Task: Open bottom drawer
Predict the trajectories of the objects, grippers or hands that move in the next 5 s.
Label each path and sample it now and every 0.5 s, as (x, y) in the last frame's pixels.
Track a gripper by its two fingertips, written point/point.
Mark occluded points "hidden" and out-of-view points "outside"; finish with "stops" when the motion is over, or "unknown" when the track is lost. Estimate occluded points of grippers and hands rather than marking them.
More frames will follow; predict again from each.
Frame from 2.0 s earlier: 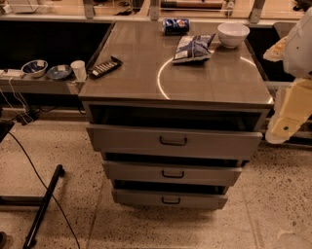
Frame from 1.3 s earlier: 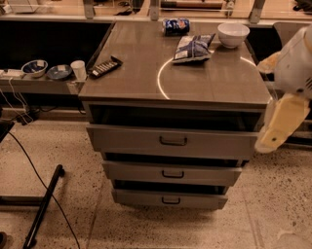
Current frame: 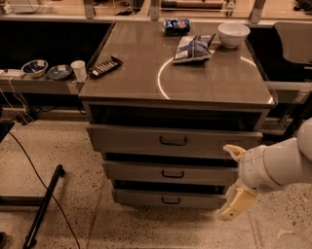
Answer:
robot gripper with yellow fingers: (224, 147)/(221, 217) (210, 175)/(206, 240) (202, 189)/(198, 247) (209, 181)/(202, 237) (221, 176)/(212, 228) (220, 177)/(212, 228) (216, 179)/(213, 230) (214, 188)/(221, 237) (214, 194)/(224, 240) (212, 196)/(222, 241) (207, 196)/(214, 239)

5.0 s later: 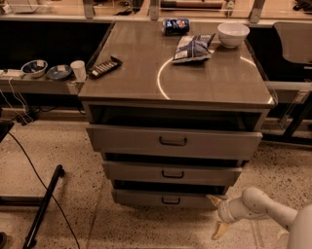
grey drawer with black handle: (170, 195) (170, 195) (170, 195) (170, 195) (170, 195) (170, 196) (170, 198) (169, 201) (169, 206) (169, 209) (169, 212)
robot gripper with yellow fingers: (207, 196)/(214, 239) (202, 193)/(206, 235) (198, 189)/(201, 229) (196, 188)/(197, 224) (195, 190)/(194, 220) (194, 193)/(193, 217) (194, 196)/(194, 220) (193, 203)/(194, 228) (193, 213)/(194, 238) (193, 217)/(195, 240) (193, 220)/(196, 242)

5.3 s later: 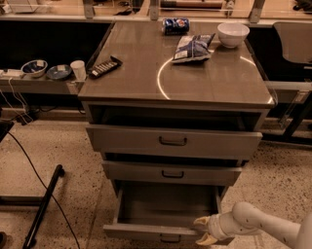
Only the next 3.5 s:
grey drawer with black handle: (169, 213) (169, 213) (169, 213) (169, 213) (169, 213) (168, 220) (168, 224) (168, 226)
robot gripper with yellow fingers: (194, 223)/(196, 243) (189, 215)/(191, 225) (184, 211)/(185, 214) (184, 215)/(185, 219) (183, 222)/(185, 225) (185, 236)/(187, 239) (187, 243)/(189, 246) (189, 246)/(191, 247)

